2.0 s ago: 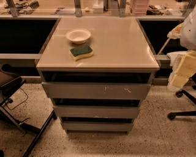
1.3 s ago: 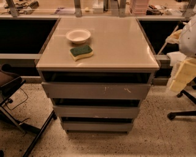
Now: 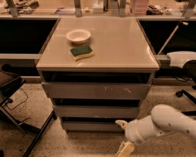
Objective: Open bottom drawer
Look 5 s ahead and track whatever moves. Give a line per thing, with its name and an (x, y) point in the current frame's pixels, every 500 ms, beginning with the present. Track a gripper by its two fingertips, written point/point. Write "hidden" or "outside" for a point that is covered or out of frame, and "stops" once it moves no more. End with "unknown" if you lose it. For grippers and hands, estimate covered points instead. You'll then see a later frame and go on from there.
white gripper with yellow fingers: (116, 122)/(117, 156) (114, 128)/(115, 156) (113, 134)/(113, 156) (117, 126)/(112, 154) (121, 121)/(113, 148) (121, 118)/(112, 145) (121, 117)/(109, 141) (122, 117)/(109, 140) (124, 118)/(110, 141) (124, 120)/(111, 143) (124, 123)/(111, 145)

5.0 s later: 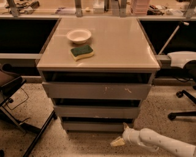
grey bottom drawer: (97, 125) (97, 125) (97, 125) (97, 125) (97, 125) (97, 125) (97, 125) (97, 125) (97, 126) (97, 128) (97, 129)
white gripper with yellow fingers: (124, 123)/(111, 145) (123, 120)/(110, 141) (126, 119)/(110, 137) (124, 118)/(108, 136) (117, 117)/(103, 133) (117, 117)/(103, 131) (112, 119)/(105, 127) (111, 120)/(106, 126) (112, 127)/(109, 130) (116, 137)/(114, 139) (120, 147)/(118, 150)

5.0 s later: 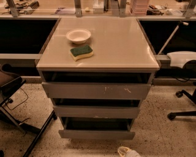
white gripper with yellow fingers: (120, 147)/(118, 150) (120, 147)/(118, 150) (122, 144)/(114, 155) (127, 135)/(112, 155) (129, 126)/(113, 148) (129, 122)/(113, 143) (126, 121)/(112, 143) (125, 121)/(111, 142) (123, 121)/(109, 142) (122, 121)/(109, 140) (121, 123)/(110, 138)

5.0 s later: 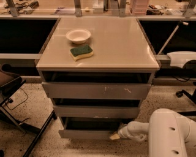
grey bottom drawer: (97, 129) (97, 128) (97, 129) (97, 130) (97, 131) (97, 133) (96, 134) (96, 135) (96, 136) stops
white gripper with yellow fingers: (121, 123)/(110, 138) (117, 125)/(110, 135) (115, 128)/(111, 136) (114, 130)/(112, 138) (115, 133)/(112, 141) (116, 135)/(112, 145) (117, 137)/(112, 147) (116, 140)/(112, 149) (117, 142)/(112, 151) (117, 144)/(112, 153) (117, 145)/(113, 155)

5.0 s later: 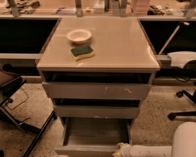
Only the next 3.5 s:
white gripper with yellow fingers: (117, 145)/(113, 155) (118, 146)/(113, 156) (119, 148)/(115, 156) (119, 150)/(116, 156) (119, 150)/(116, 156) (120, 149)/(116, 156) (122, 146)/(113, 156) (127, 143)/(112, 156)

